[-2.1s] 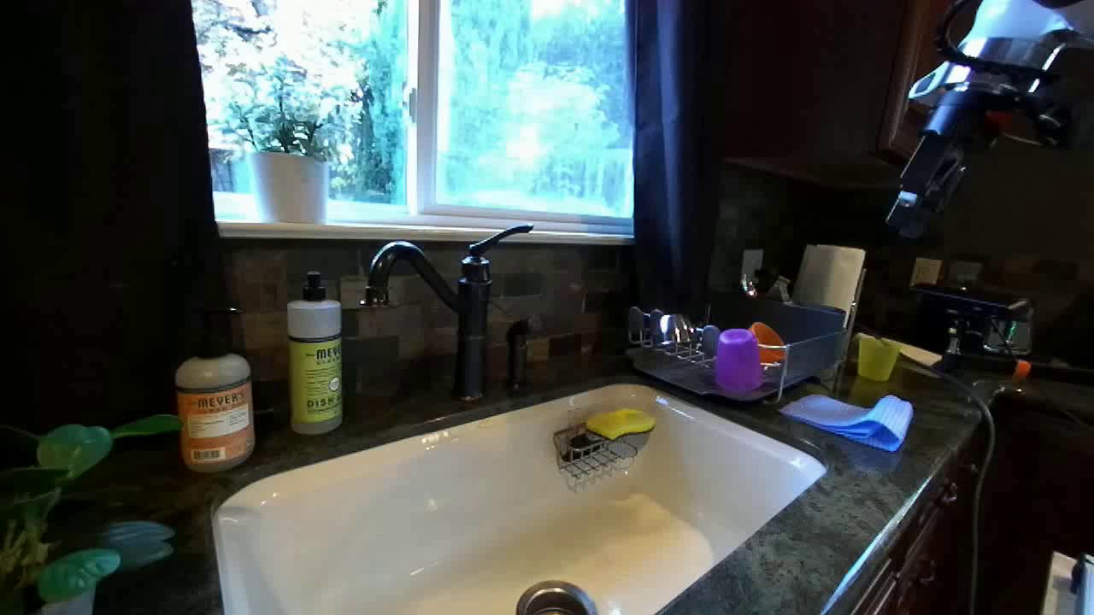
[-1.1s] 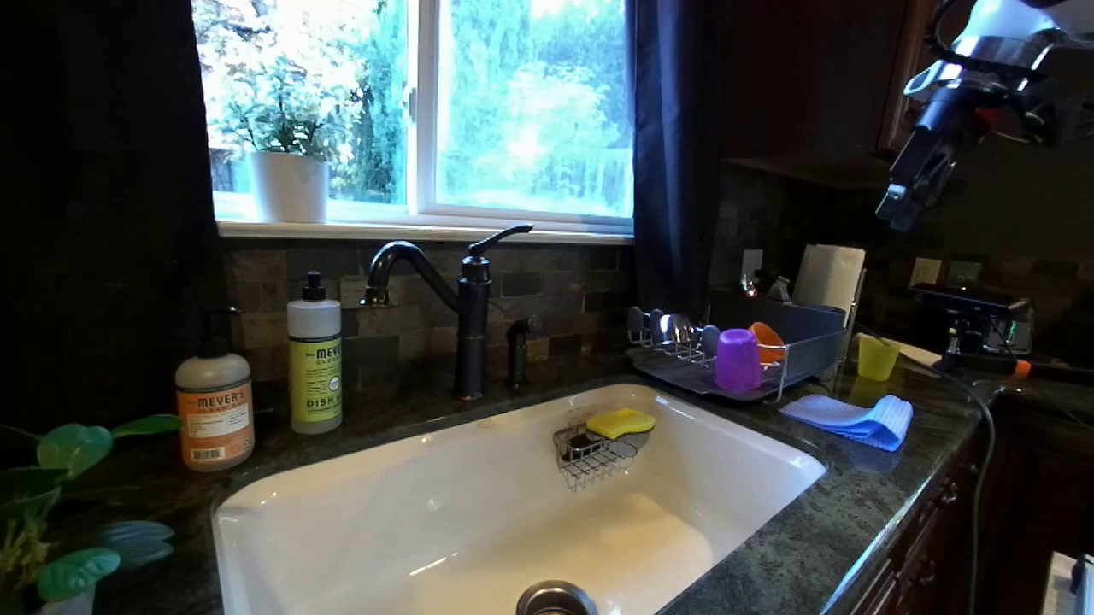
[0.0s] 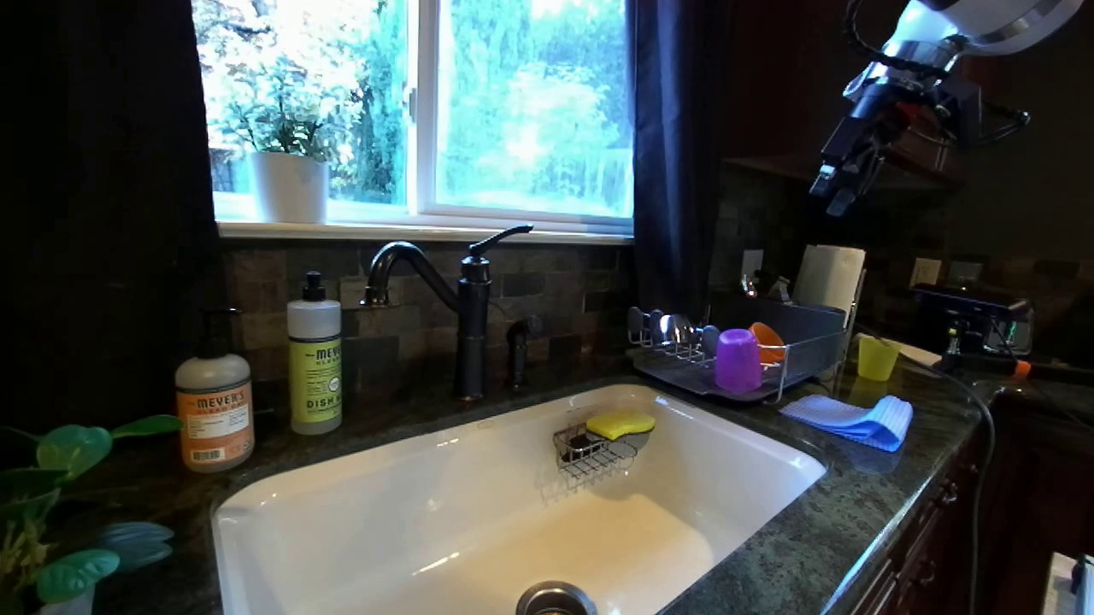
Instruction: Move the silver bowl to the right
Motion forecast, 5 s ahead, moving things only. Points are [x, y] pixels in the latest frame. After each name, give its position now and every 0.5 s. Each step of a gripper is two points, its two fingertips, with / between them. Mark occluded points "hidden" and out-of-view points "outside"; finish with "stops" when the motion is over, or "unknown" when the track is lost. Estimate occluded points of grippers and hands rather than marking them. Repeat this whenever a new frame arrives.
gripper: [834, 215]/[818, 199] [771, 214]/[751, 205] [716, 260]/[695, 254] [703, 272]/[681, 266] [689, 312]/[663, 312] [695, 313]/[668, 315] [689, 320]/[664, 323] [676, 318]/[652, 320] [678, 322]/[654, 325] [679, 327]/[658, 330] [673, 316]/[659, 317]

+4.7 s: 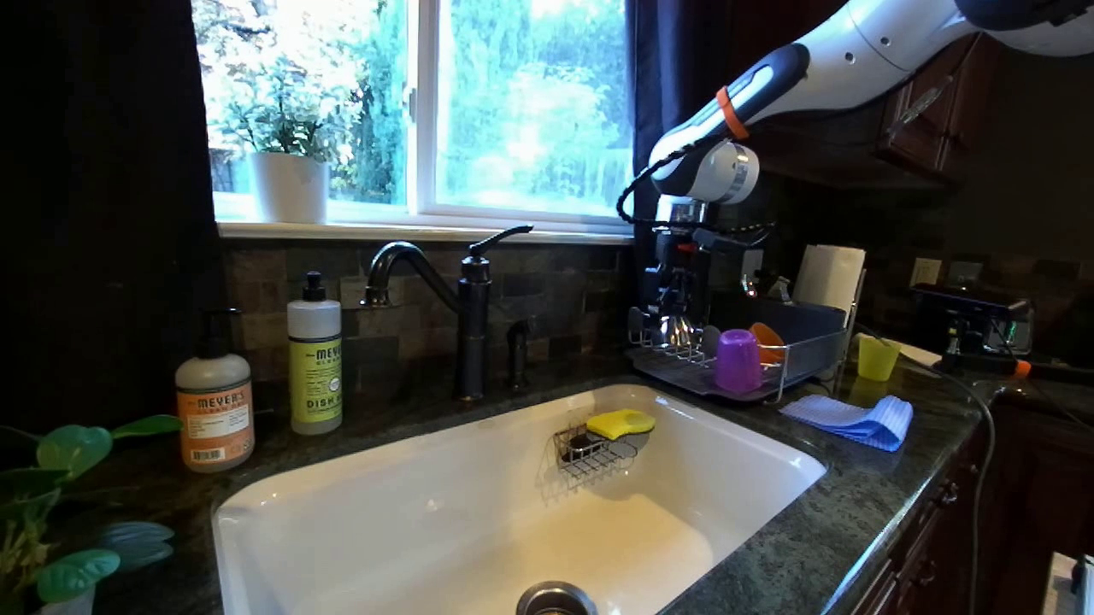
gripper: [676, 324]/[657, 326] [675, 314]/[668, 315] [689, 309]/[679, 314] [681, 299]/[683, 308] [677, 314]/[674, 318] [682, 313]/[675, 317] [677, 319]/[670, 325] [677, 325]/[668, 330] [688, 326]/[675, 333] [687, 327]/[670, 334] [683, 327]/[664, 336]

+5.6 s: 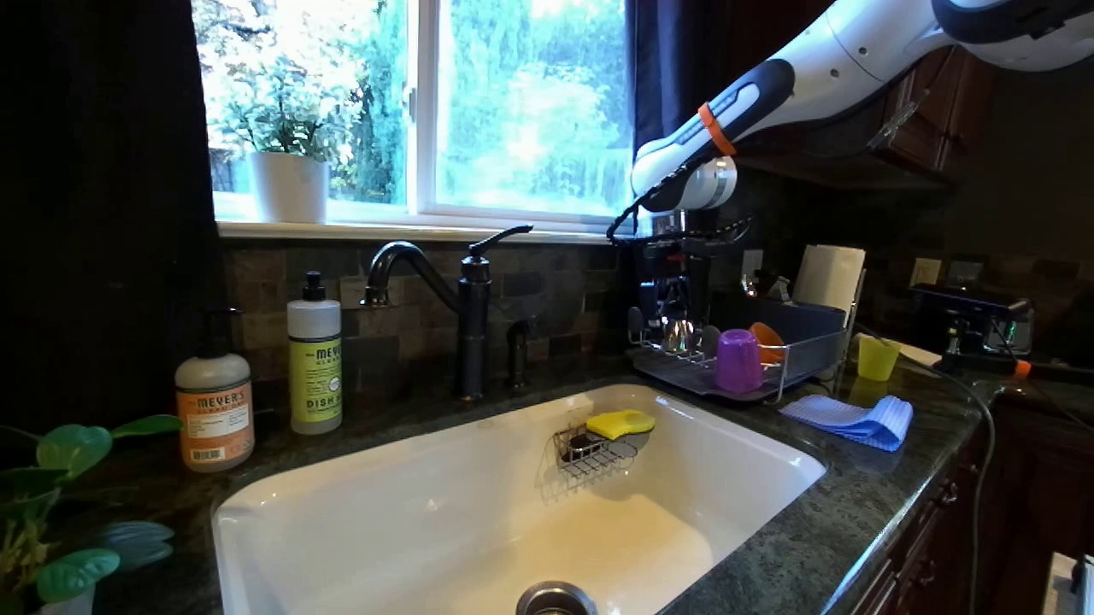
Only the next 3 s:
silver bowl: [680, 337] [683, 321] [706, 292] [714, 296] [723, 301] [730, 317] [737, 334]
gripper: [680, 330]/[661, 340] [685, 317]/[665, 325] [708, 289]/[686, 294] [742, 284]/[714, 282] [739, 298]/[706, 296] [759, 326]/[722, 326] [762, 326]/[721, 326]

